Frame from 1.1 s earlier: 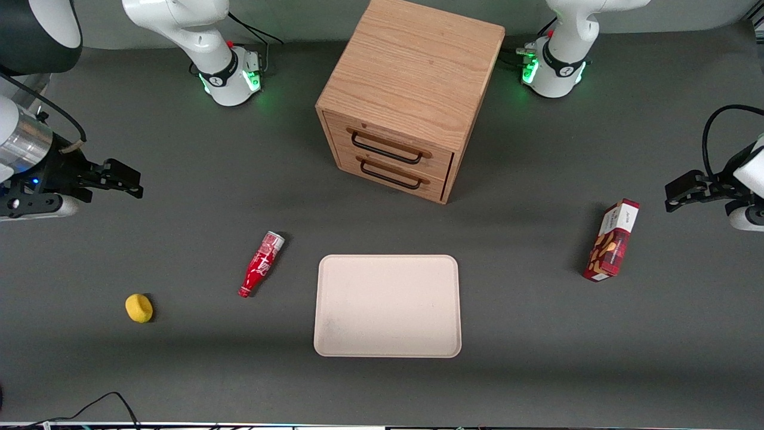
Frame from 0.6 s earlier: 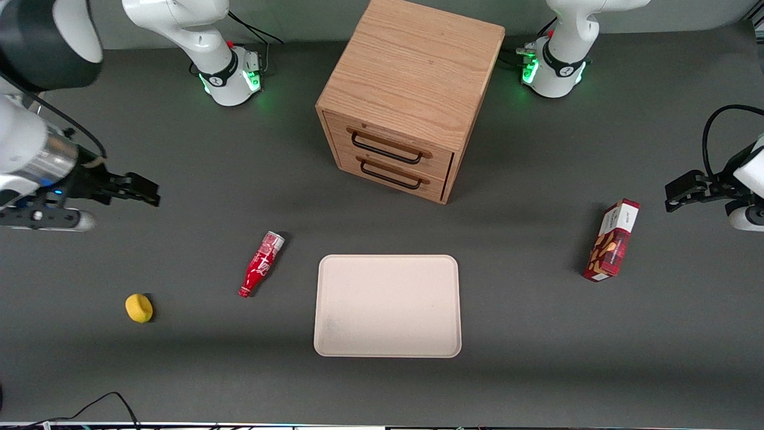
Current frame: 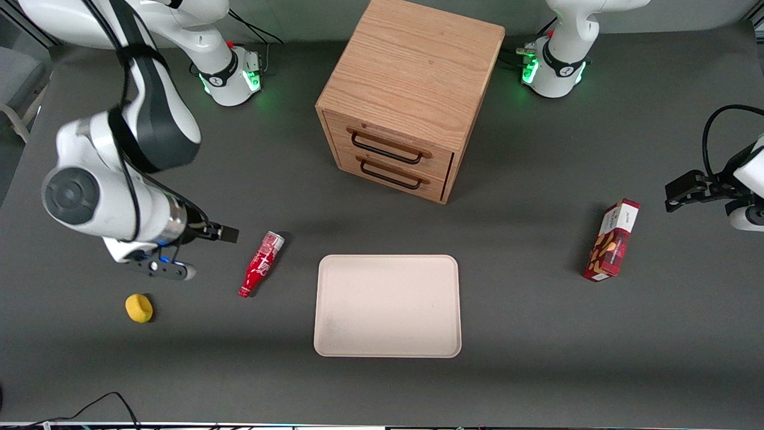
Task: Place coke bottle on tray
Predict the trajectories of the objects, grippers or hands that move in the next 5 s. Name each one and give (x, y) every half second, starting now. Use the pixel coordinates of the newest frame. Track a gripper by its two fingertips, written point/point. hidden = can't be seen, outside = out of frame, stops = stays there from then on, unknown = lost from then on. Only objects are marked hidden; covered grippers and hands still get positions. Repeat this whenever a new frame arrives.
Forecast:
red coke bottle: (261, 263) (261, 263) (261, 263) (261, 263) (261, 263) (259, 263) (232, 249) (181, 213) (200, 228) (271, 264) (314, 287)
gripper: (196, 229)/(234, 237) (222, 249)/(256, 259) (239, 255)/(268, 269) (251, 254)/(277, 271) (253, 251)/(277, 266) (258, 254)/(272, 263) (226, 239)/(243, 248) (173, 199)/(195, 208) (181, 211)/(204, 218) (272, 254)/(294, 257) (315, 281)/(334, 282)

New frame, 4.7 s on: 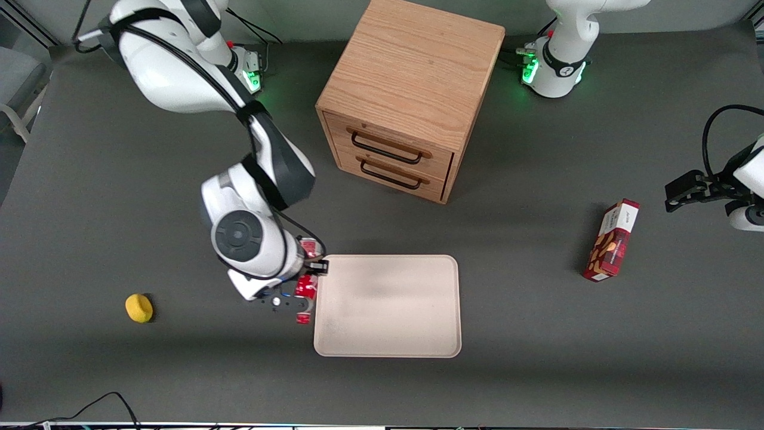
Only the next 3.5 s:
red coke bottle: (306, 279) (320, 292) (328, 300) stops
gripper: (296, 269)/(317, 271) (318, 286)/(337, 287) (319, 291)/(337, 292) (316, 292)/(340, 293) (312, 292)/(344, 293) (301, 287)/(335, 289) (245, 245)/(282, 243) (157, 182)/(197, 178)

